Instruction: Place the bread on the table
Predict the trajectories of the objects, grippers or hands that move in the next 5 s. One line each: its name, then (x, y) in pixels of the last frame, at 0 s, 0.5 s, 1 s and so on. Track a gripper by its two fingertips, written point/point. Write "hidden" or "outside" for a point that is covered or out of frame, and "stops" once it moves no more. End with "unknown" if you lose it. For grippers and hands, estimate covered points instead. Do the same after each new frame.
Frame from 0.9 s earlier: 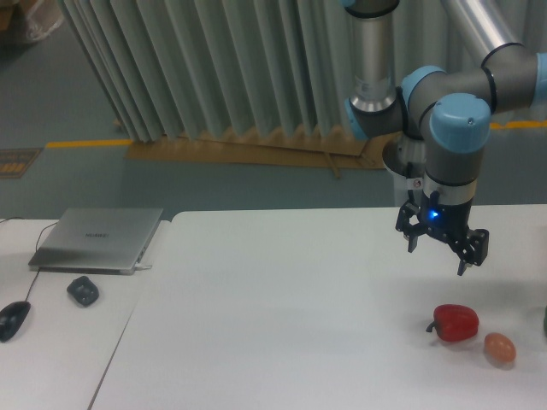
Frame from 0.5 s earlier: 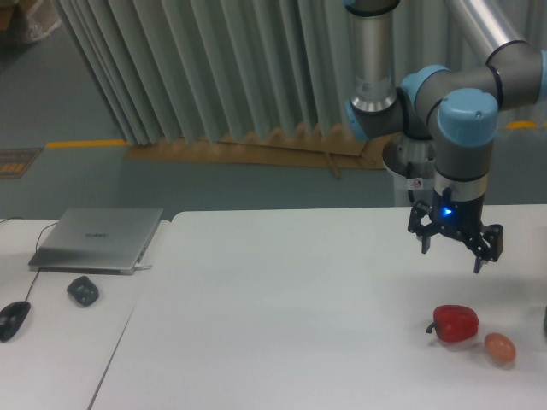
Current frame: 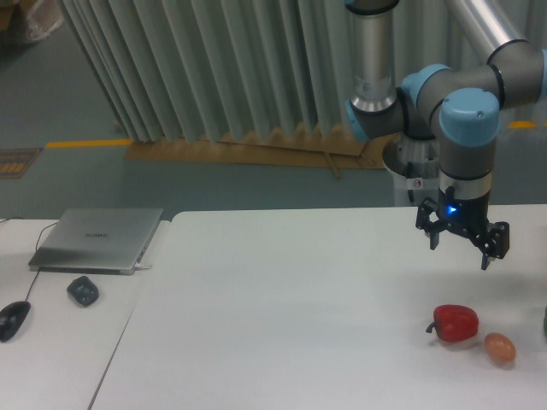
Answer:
gripper: (483, 268)/(435, 249) (485, 265)/(438, 246) (486, 260)/(439, 240) outside/(527, 227) outside outside outside outside outside outside outside

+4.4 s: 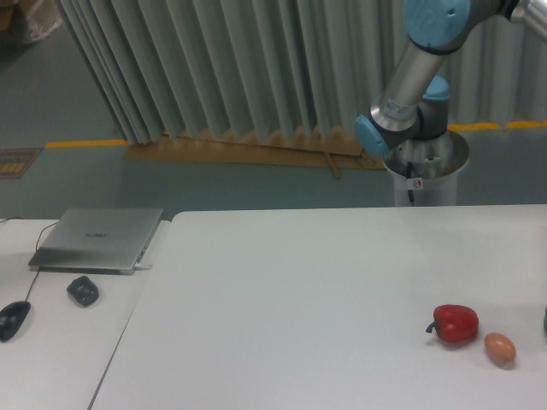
golden bread loaf: hidden hidden hidden (530, 264) (501, 279) (503, 286) (508, 289) (524, 295) (516, 300) (505, 304) (495, 308)
gripper: outside outside outside (536, 266)/(527, 264) (501, 276)/(493, 273) (512, 286)/(501, 283) (517, 289)/(505, 285) (536, 297)/(485, 281) (519, 297)/(471, 280) (520, 297)/(471, 280) (515, 279)/(463, 262)

